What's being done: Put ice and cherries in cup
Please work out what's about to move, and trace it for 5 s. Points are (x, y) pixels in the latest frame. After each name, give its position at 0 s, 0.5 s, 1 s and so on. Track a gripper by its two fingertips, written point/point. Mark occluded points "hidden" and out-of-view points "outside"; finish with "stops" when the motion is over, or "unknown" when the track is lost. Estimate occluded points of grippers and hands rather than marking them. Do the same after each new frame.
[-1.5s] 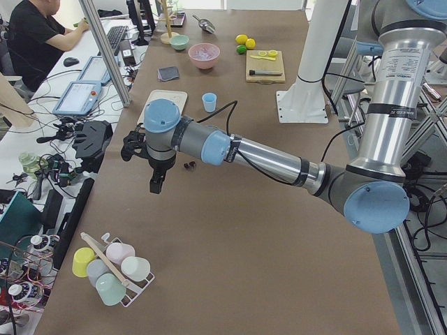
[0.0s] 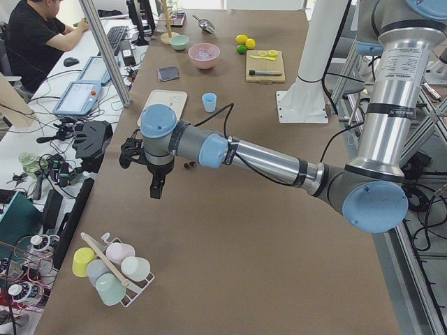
robot's right gripper: outside (205, 19)/(203, 13) (205, 45)/(202, 38) (204, 53)/(199, 47) (202, 56)/(197, 50) (203, 57)/(198, 51) (205, 57)/(199, 52) (206, 59)/(201, 54) (205, 60)/(202, 56) (203, 58)/(200, 55) (198, 58)/(196, 54)

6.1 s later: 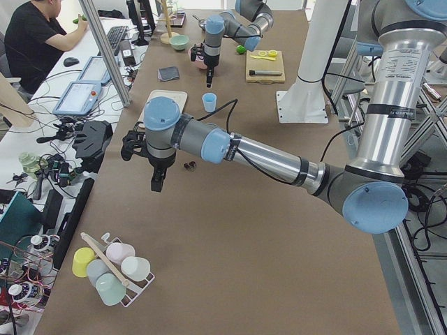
robot's right gripper: (208, 89)/(209, 83) (208, 94)/(209, 88) (209, 94)/(209, 87) (208, 89)/(208, 80) (201, 63)/(199, 55) (202, 52)/(199, 44) (202, 58)/(201, 51) (200, 63)/(199, 57) (202, 61)/(201, 57) (205, 61)/(204, 57) (206, 63)/(205, 60)

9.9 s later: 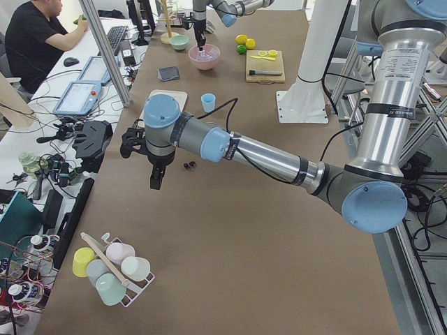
clear ice cube: (201, 52) (201, 56) (202, 63) (205, 74) (206, 87) (207, 92) hidden hidden hidden hidden hidden
robot's left gripper: (157, 186)/(164, 163) (157, 186)/(164, 163) (156, 187)/(163, 163) (156, 187)/(162, 164) (154, 187)/(160, 163) (153, 187)/(160, 164) (153, 187)/(160, 164) (153, 187)/(160, 164) (155, 185)/(162, 162) (161, 176)/(169, 155) (182, 165)/(188, 148)
robot's right gripper: (200, 53)/(199, 51) (199, 52)/(198, 50) (202, 65)/(201, 63) (205, 75)/(205, 72) (206, 89)/(206, 85) (207, 89)/(206, 85) (210, 86)/(209, 76) (204, 62)/(203, 54) (206, 28)/(205, 21) (214, 13)/(213, 7) (215, 11)/(213, 5)

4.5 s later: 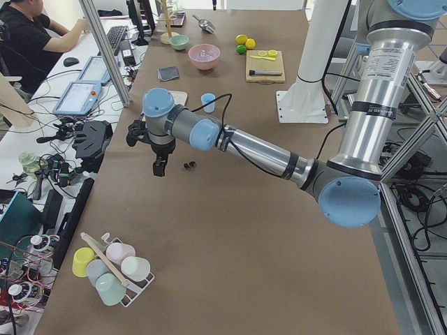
dark cherries: (189, 165) (189, 165) (189, 165) (189, 165) (189, 165) (190, 157) (194, 133) (198, 108) (203, 97) (207, 98) (207, 101)
robot's left gripper: (162, 175)/(170, 154) (184, 165)/(189, 148) (187, 168)/(193, 154) (184, 169)/(190, 156) (185, 170)/(189, 162) (186, 167)/(187, 163) (180, 146)/(182, 142) (191, 107)/(191, 103) (201, 98)/(200, 95) (203, 99)/(203, 95) (205, 102)/(204, 91)

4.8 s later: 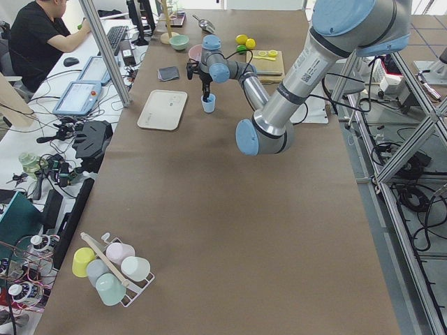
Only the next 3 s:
robot's left gripper: (205, 100)/(204, 92) (196, 115)/(195, 102) (168, 155)/(171, 138) (165, 206)/(171, 183) (183, 223)/(188, 199) stops

